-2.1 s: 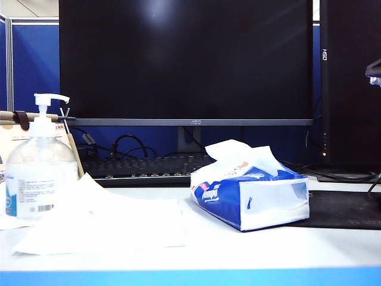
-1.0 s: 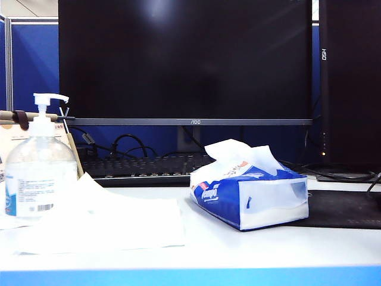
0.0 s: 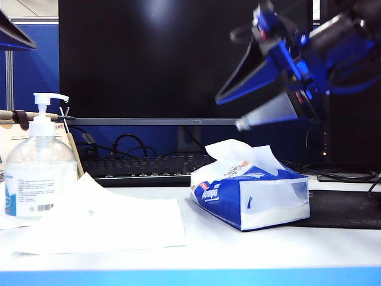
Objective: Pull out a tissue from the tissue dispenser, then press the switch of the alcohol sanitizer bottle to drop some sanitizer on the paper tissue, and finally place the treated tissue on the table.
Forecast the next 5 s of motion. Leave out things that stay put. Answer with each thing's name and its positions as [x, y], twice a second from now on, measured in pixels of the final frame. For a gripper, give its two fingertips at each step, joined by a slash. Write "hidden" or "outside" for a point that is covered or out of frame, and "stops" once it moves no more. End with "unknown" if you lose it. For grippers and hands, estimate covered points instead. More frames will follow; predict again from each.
white paper tissue: [244, 157] [244, 160] [250, 161] [251, 158] [252, 151] [243, 156] [243, 156] [242, 158] [244, 161] stops
robot's left gripper: [31, 46]/[32, 45] [32, 50]/[33, 50] [35, 51]/[35, 50] [35, 51]/[35, 50] [36, 50]/[37, 49] [36, 50]/[37, 49] [36, 52]/[37, 51] [35, 55]/[36, 55] stops
robot's right gripper: [216, 99]/[239, 126] [219, 153]/[239, 169] [233, 164]/[255, 175] [250, 173]/[252, 174] [239, 90]/[241, 91] [232, 92]/[258, 109] [225, 114]/[249, 132] [225, 146]/[251, 157] [246, 175]/[276, 184] [243, 170]/[268, 178] [246, 202]/[260, 205]

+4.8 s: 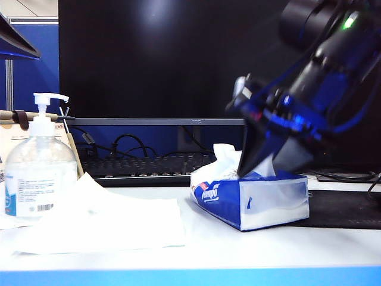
white paper tissue: [244, 161] [245, 165] [247, 159] [248, 156] [227, 120] [181, 40] [153, 64] [127, 90] [95, 111] [72, 112] [64, 119]
robot's right gripper: [238, 177]/[265, 186] [245, 198]/[261, 201] [239, 167]/[255, 171] [253, 170]/[255, 170] [234, 89]/[236, 90] outside [159, 1]/[161, 4] [128, 25]/[129, 28] [111, 35]/[112, 39] [79, 44]/[80, 47] [69, 68]/[69, 72]

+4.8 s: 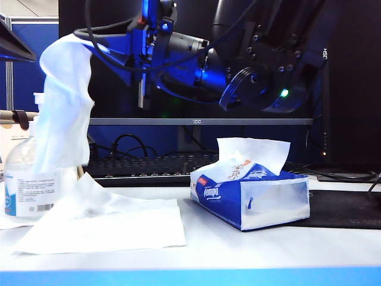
white paper tissue: [64, 104] [63, 136] [61, 154] [59, 156] [56, 152] [55, 152] [55, 152] [55, 152] [55, 152] [53, 152] [51, 152]
robot's left gripper: [31, 58]/[32, 57] [30, 59]/[31, 59] [30, 59]/[31, 59] [31, 57]/[31, 56] [37, 75]/[38, 75] [44, 79]/[45, 78] [52, 82]/[53, 82] [54, 70]/[57, 68] [60, 70]/[60, 69] [67, 83]/[67, 82] [46, 84]/[47, 83]
robot's right gripper: [77, 32]/[77, 36] [61, 86]/[62, 89] [63, 108]/[64, 111] [40, 93]/[40, 97] [38, 81]/[39, 84] [37, 82]/[37, 86] [36, 81]/[36, 85] [36, 81]/[36, 85] [36, 80]/[36, 84] [35, 75]/[35, 79] [35, 74]/[36, 78]

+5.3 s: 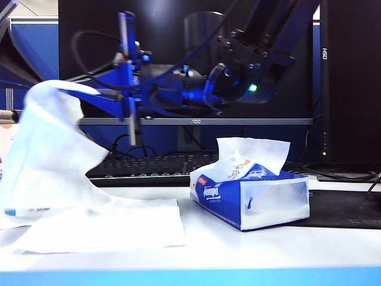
white paper tissue: [50, 151] [57, 120] [62, 128] [68, 150] [94, 187] [80, 183] [60, 165] [52, 163] [52, 155] [44, 160] [42, 160]
robot's left gripper: [44, 88]/[45, 88] [40, 92]/[41, 92] [39, 95]/[40, 94] [39, 95]/[40, 95] [39, 95]/[40, 95] [39, 95]/[40, 95] [39, 95]/[40, 95] [34, 98]/[35, 98] [31, 98]/[32, 98] [39, 78]/[40, 77] [47, 89]/[48, 88]
robot's right gripper: [57, 82]/[58, 85] [70, 64]/[70, 67] [88, 26]/[88, 29] [73, 68]/[73, 71] [98, 154]/[98, 158] [72, 141]/[72, 145] [53, 113]/[53, 117] [29, 109]/[29, 113] [35, 86]/[36, 90] [35, 92]/[35, 96] [41, 94]/[41, 98]

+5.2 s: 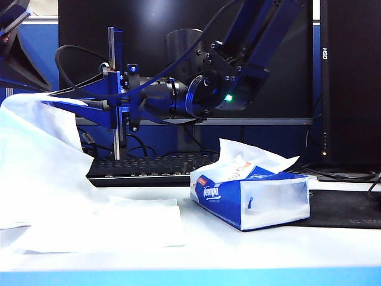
white paper tissue: [42, 160] [42, 160] [42, 160] [42, 160] [45, 155] [63, 144] [116, 93] [166, 57] [212, 34] [255, 21] [320, 87]
robot's left gripper: [47, 89]/[48, 89] [55, 97]/[56, 97] [56, 102]/[57, 102] [55, 109]/[55, 108] [53, 98]/[54, 97] [53, 32]/[53, 31] outside outside outside outside outside
robot's right gripper: [41, 94]/[41, 98] [42, 95]/[42, 99] [42, 95]/[42, 99] [42, 95]/[42, 99] [50, 96]/[51, 100] [78, 99]/[78, 102] [130, 45]/[130, 48] outside outside outside outside

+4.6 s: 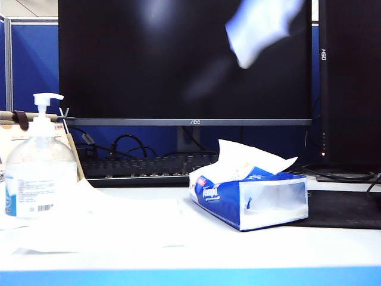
white paper tissue: [268, 18] [342, 116] [342, 166] [345, 189] [346, 199] [345, 196] [344, 199] stops
robot's right gripper: outside [360, 37]/[362, 38] [356, 113]/[358, 114] [354, 168]/[356, 169] [354, 201]/[356, 202] [321, 170]/[364, 198] [331, 42]/[374, 65] outside outside outside outside

